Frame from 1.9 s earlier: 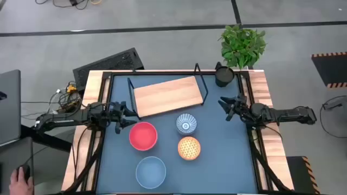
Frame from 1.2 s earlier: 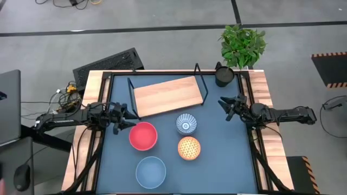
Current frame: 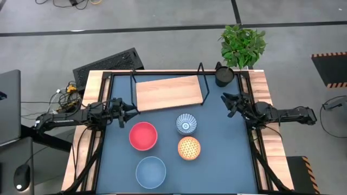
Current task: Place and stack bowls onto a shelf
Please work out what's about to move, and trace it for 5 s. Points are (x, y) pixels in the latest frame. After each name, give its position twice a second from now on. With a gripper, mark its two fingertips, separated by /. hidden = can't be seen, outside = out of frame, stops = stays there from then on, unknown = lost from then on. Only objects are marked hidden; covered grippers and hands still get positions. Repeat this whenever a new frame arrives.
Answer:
red bowl: (143, 136) (143, 136) (143, 136) (143, 136) (143, 136) (143, 136) (143, 136) (140, 135) (145, 132) (146, 109) (152, 88)
robot's left gripper: (137, 108)/(138, 113) (137, 107)/(138, 112) (135, 101)/(137, 104) (135, 110)/(134, 115) (139, 111)/(140, 117) (143, 120)/(143, 127) (141, 122)/(141, 127) (141, 123)/(141, 123) (145, 119)/(145, 119) (143, 96)/(143, 96) (149, 72)/(149, 72)
robot's right gripper: (222, 95)/(224, 92) (223, 93)/(225, 91) (224, 91)/(226, 90) (224, 92)/(226, 89) (214, 96)/(217, 91) (203, 106)/(206, 101) (202, 110)/(204, 106) stops

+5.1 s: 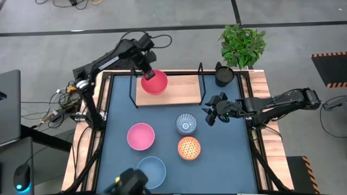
robot's left gripper: (150, 73)/(150, 73) (146, 72)/(146, 72) (147, 77)/(147, 77) (144, 74)/(144, 74) (144, 75)/(145, 76) (144, 74)/(145, 77) (146, 72)/(147, 76) (145, 100)/(144, 105) (137, 118)/(136, 122) (134, 121)/(134, 126) (135, 122)/(135, 127)

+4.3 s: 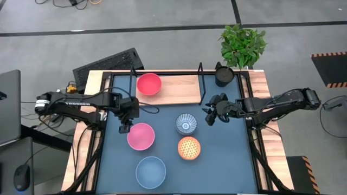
pink bowl: (141, 136) (139, 137) (137, 138) (135, 139) (138, 136) (149, 103) (151, 75) (148, 68) (144, 72) (147, 73) (148, 79)
robot's left gripper: (133, 120)/(133, 125) (136, 121)/(136, 126) (134, 124)/(135, 129) (134, 126)/(134, 127) (136, 123)/(136, 123) (141, 89)/(141, 89) (142, 63)/(142, 63) (140, 58)/(140, 58) (137, 62)/(137, 62) (141, 64)/(141, 64) (142, 69)/(142, 69)

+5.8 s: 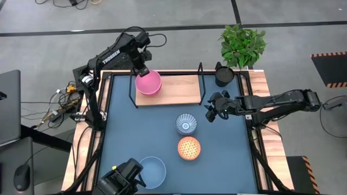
robot's left gripper: (143, 73)/(143, 73) (143, 72)/(144, 72) (145, 72)/(145, 73) (145, 71)/(146, 73) (140, 67)/(142, 72) (142, 65)/(144, 70) (150, 69)/(151, 72) (149, 70)/(150, 72) (152, 75)/(152, 76) (148, 105)/(148, 108) (132, 129)/(133, 134)

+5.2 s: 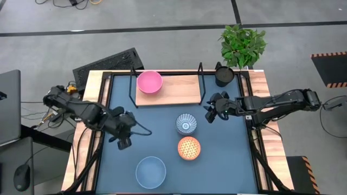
plain blue bowl: (151, 172) (151, 172) (151, 172) (151, 172) (151, 172) (151, 172) (151, 172) (149, 173) (150, 172) (151, 167) (152, 130)
robot's left gripper: (132, 128)/(133, 134) (126, 121)/(127, 127) (142, 139)/(143, 144) (146, 154)/(147, 160) (147, 156)/(148, 162) (145, 154)/(146, 159) (145, 156)/(146, 160) (146, 159)/(146, 159) (148, 158)/(148, 158) (150, 153)/(150, 153) (147, 124)/(147, 124)
robot's right gripper: (203, 106)/(206, 102) (201, 105)/(204, 102) (198, 113)/(201, 109) (196, 124)/(199, 121) (196, 129)/(199, 125) stops

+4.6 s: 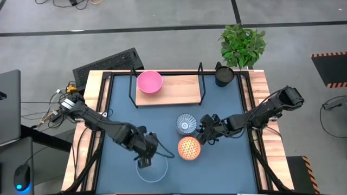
plain blue bowl: (152, 166) (153, 121) (153, 75) (150, 74) (150, 77) (149, 79) (150, 81) stops
robot's left gripper: (150, 150)/(150, 150) (147, 114)/(147, 114) (142, 68)/(142, 68) (140, 68)/(140, 68) (139, 71)/(139, 71) (139, 72)/(140, 72) (140, 71)/(143, 72) (137, 67)/(138, 68) (140, 77)/(140, 77) (141, 78)/(141, 78) (142, 111)/(142, 112)

